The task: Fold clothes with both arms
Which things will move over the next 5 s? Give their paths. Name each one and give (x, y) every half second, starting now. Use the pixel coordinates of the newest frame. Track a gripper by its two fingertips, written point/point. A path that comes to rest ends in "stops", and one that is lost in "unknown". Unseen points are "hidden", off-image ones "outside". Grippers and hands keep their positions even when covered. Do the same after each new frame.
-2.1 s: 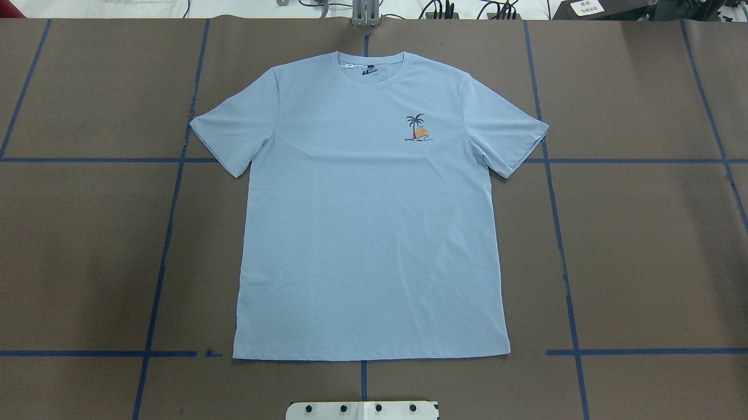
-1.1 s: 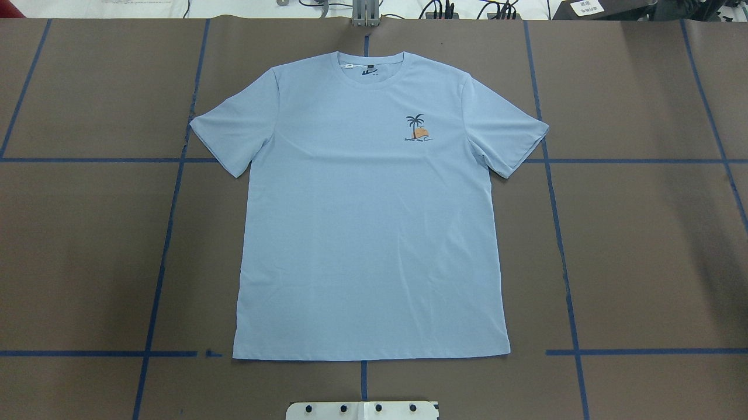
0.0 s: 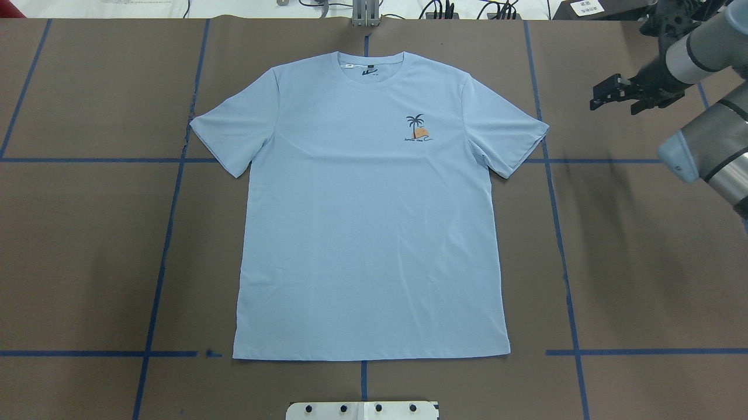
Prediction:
robot's left gripper: outside outside outside outside outside outside outside outside/(14, 132) (117, 124)/(154, 124) (160, 116)/(194, 112) (180, 123)/(208, 118)
robot's right gripper: (592, 108)/(629, 112) (545, 112)/(582, 118) (530, 127)/(564, 132) (528, 122)/(556, 126) (537, 127)/(539, 128) (462, 121)/(462, 122) (402, 109)/(403, 110) (368, 114)/(391, 125) (439, 157)/(480, 176) (491, 165)/(533, 187) (497, 168)/(539, 189)

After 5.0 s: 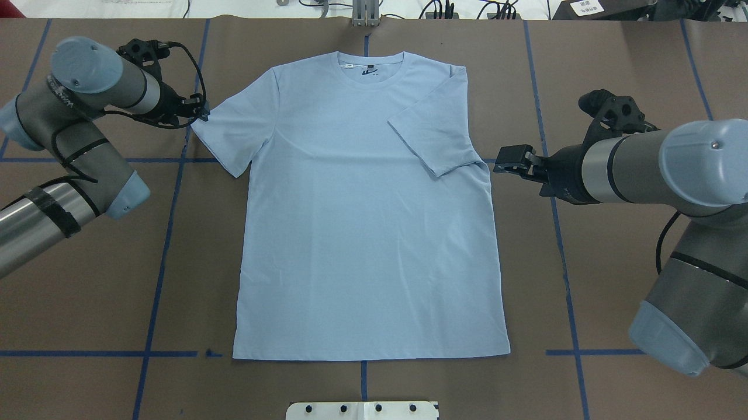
robot's left gripper: (179, 122)/(207, 117) (189, 125)/(210, 122) (202, 124)/(203, 124) (222, 114)/(223, 114) (310, 128)/(310, 128) (330, 120)/(330, 120) (337, 119)/(343, 115) (315, 152)/(344, 136) (286, 170)/(315, 153) (281, 173)/(310, 156) (278, 175)/(307, 158)
robot's right gripper: (497, 167)/(539, 189) (498, 169)/(541, 190) (499, 170)/(541, 191) (499, 170)/(542, 192) (501, 172)/(543, 193) (501, 175)/(543, 195) (499, 174)/(542, 195) (482, 201)/(525, 221) (467, 282)/(509, 304) (481, 321)/(521, 343) (486, 331)/(522, 350)

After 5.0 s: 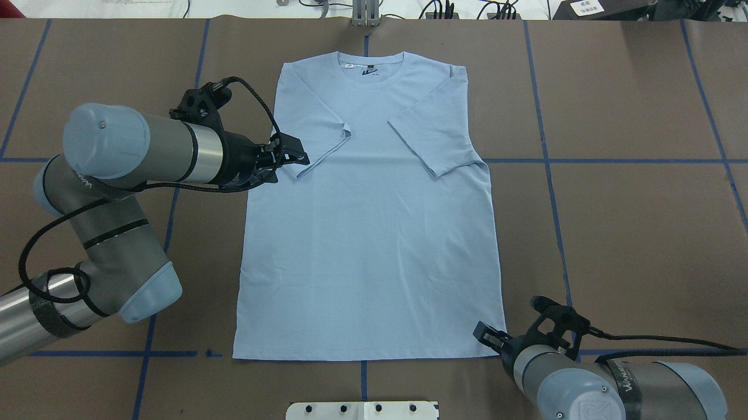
light blue t-shirt: (370, 211) (370, 211) (370, 211) (370, 211) (370, 211) (370, 211) (370, 211) (371, 214) (376, 231) (377, 218) (375, 175)
robot's left gripper: (278, 175)/(307, 158) (278, 176)/(308, 160) (277, 181)/(307, 165) (274, 227)/(306, 212) (232, 332)/(265, 317) (216, 363)/(246, 350) (242, 358)/(246, 356) (247, 353)/(247, 353) (245, 374)/(246, 374) (263, 276)/(263, 276) (253, 150)/(253, 150)
robot's right gripper: (485, 330)/(521, 350) (487, 339)/(518, 356) (496, 345)/(505, 350) (498, 344)/(499, 345) (498, 342)/(499, 342) (497, 342)/(498, 342) (498, 342)/(499, 342) (498, 340)/(499, 340) (526, 358)/(526, 358) (493, 263)/(494, 264) (484, 159)/(484, 159)

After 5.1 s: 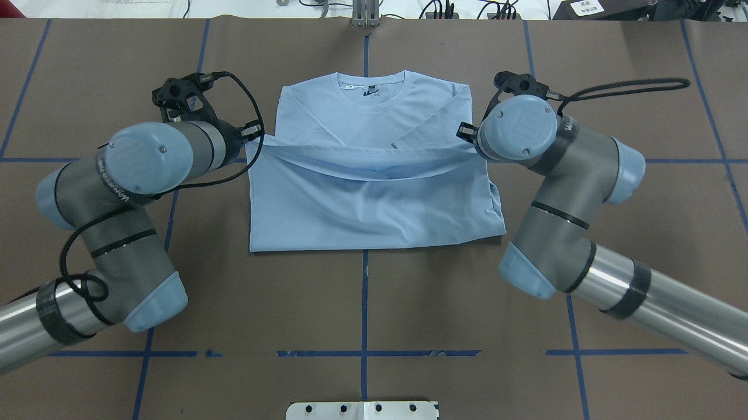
light blue t-shirt: (374, 166) (372, 156) (372, 153) (373, 151) (373, 150) (373, 150) (373, 150) (373, 150) (373, 150) (374, 153) (390, 176)
robot's left gripper: (247, 136)/(248, 136) (251, 102)/(251, 102) (256, 103)/(257, 103) (260, 103)/(261, 102) (261, 102)/(267, 100) (269, 107)/(277, 104) (260, 109)/(268, 105) (253, 106)/(262, 102) stops
robot's right gripper: (484, 146)/(485, 146) (476, 108)/(477, 108) (472, 92)/(473, 92) (474, 92)/(474, 93) (472, 92)/(478, 94) (484, 124)/(506, 134) (484, 176)/(516, 202) (483, 194)/(512, 217) (481, 190)/(505, 209) (497, 200)/(499, 201) (525, 262)/(526, 262)

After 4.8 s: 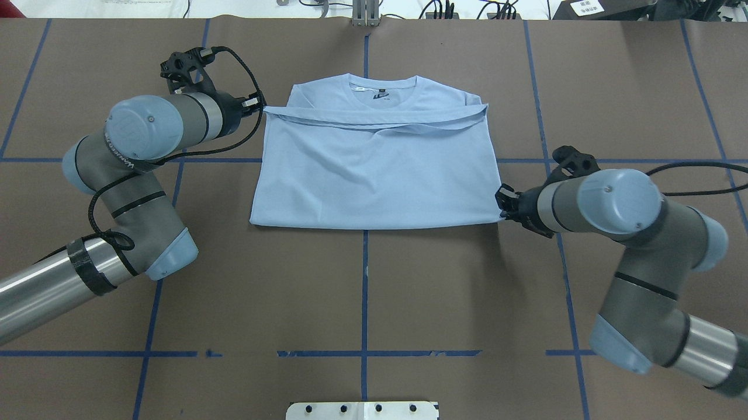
light blue t-shirt: (376, 156) (413, 211) (450, 265) (459, 280) (459, 280) (459, 280) (459, 280) (459, 280) (460, 280) (452, 275) (389, 233)
robot's left gripper: (252, 108)/(261, 104) (256, 108)/(266, 104) (280, 142)/(290, 137) (295, 243)/(313, 233) (296, 276)/(317, 265) (301, 272)/(320, 262) (300, 270)/(317, 261) (305, 268)/(318, 261) (318, 249)/(320, 248) (309, 228)/(309, 228) (276, 138)/(277, 138)
robot's right gripper: (511, 226)/(512, 227) (542, 362)/(543, 363) (517, 378)/(548, 395) (524, 271)/(564, 301) (530, 235)/(567, 265) (531, 236)/(568, 265) (533, 237)/(569, 266) (533, 237)/(570, 266) (534, 236)/(570, 265) (532, 235)/(568, 264) (506, 216)/(541, 245)

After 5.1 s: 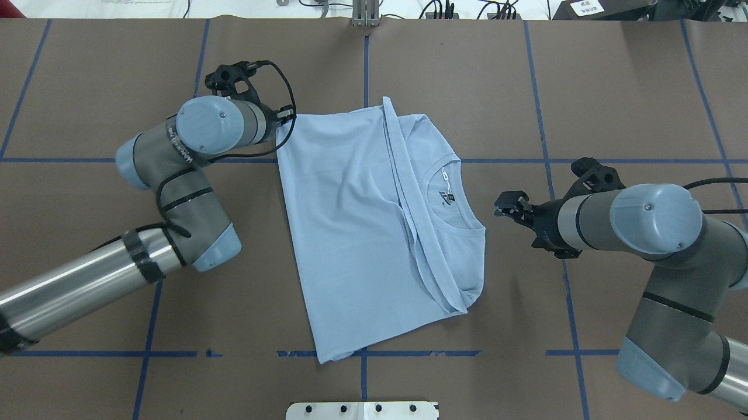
light blue t-shirt: (375, 224) (360, 197) (359, 197) (359, 197) (359, 197) (360, 197) (362, 197) (370, 201) stops
robot's left gripper: (279, 122)/(280, 121) (295, 83)/(296, 83) (289, 93)/(303, 87) (290, 102)/(304, 96) (294, 111)/(308, 106) (296, 112)/(310, 106) (295, 115)/(309, 109) (295, 116)/(309, 110) (296, 118)/(309, 112) stops
robot's right gripper: (498, 212)/(533, 241) (458, 203)/(492, 232) (419, 211)/(454, 237) (394, 245)/(430, 256) (380, 255)/(414, 248) (381, 262)/(410, 252) (399, 264)/(427, 254) (439, 260)/(467, 248) (488, 262)/(517, 249) (450, 238)/(480, 227) (426, 204)/(446, 198)

